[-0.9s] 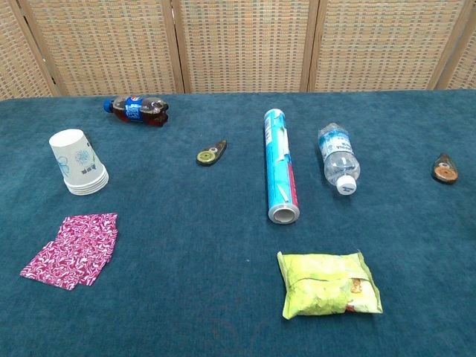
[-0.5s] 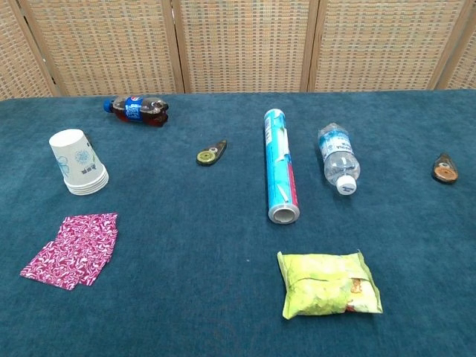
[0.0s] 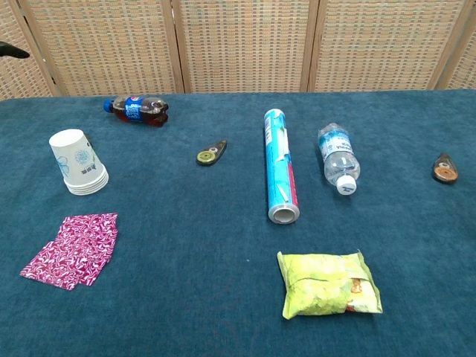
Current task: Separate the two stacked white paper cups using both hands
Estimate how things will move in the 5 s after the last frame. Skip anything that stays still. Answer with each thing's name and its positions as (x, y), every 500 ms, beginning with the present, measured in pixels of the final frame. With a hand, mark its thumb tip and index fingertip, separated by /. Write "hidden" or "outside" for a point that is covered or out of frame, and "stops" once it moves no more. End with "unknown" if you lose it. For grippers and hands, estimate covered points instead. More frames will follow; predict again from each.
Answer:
stack of white paper cups: (79, 161) (81, 161) (83, 159) (97, 133) (158, 65) (263, 72) (302, 80) (311, 83) (315, 84) (321, 85) (323, 85)
white paper cup with flower print: (80, 165) (82, 165) (84, 163) (100, 137) (164, 66) (269, 73) (310, 81) (318, 83) (323, 84) (328, 84) (330, 85)
left hand: (0, 100)/(29, 56) (51, 142)/(75, 103) (72, 161)/(87, 132) (83, 134)/(91, 105) (135, 60)/(135, 36) (240, 65)/(233, 49) (282, 73)/(272, 59) (293, 79)/(281, 66) (297, 86)/(286, 72) (301, 89)/(290, 74) (304, 88)/(292, 73)
right hand: outside outside outside outside outside (451, 76)/(412, 6) (387, 84)/(347, 27) (350, 79)/(318, 42) (347, 74)/(323, 50) (353, 74)/(336, 56) (356, 77)/(341, 63)

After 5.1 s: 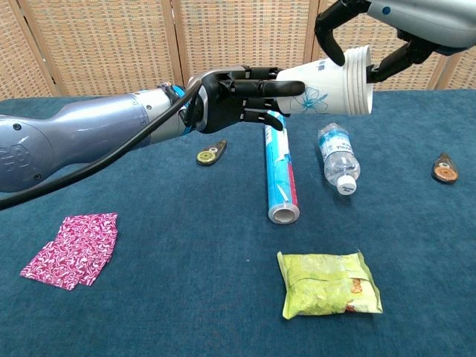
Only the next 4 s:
stack of white paper cups: (324, 86) (323, 86) (293, 80) (235, 64) (154, 86) (116, 134) (118, 159) stops
white paper cup with flower print: (331, 85) (336, 83) (360, 77) (396, 77) (429, 94) (457, 128) (456, 145) (425, 180) (427, 193)
left hand: (304, 88)/(292, 73) (304, 88)/(291, 73) (274, 83)/(264, 67) (217, 65)/(209, 48) (137, 86)/(142, 62) (101, 134)/(112, 107) (90, 152)/(121, 90) (66, 133)/(93, 59) (10, 115)/(27, 21)
right hand: (357, 77)/(341, 65) (362, 76)/(347, 64) (388, 69)/(376, 57) (432, 64)/(426, 52) (473, 80)/(470, 70) (475, 122)/(475, 112) (475, 122)/(465, 109) (475, 67)/(420, 46) outside

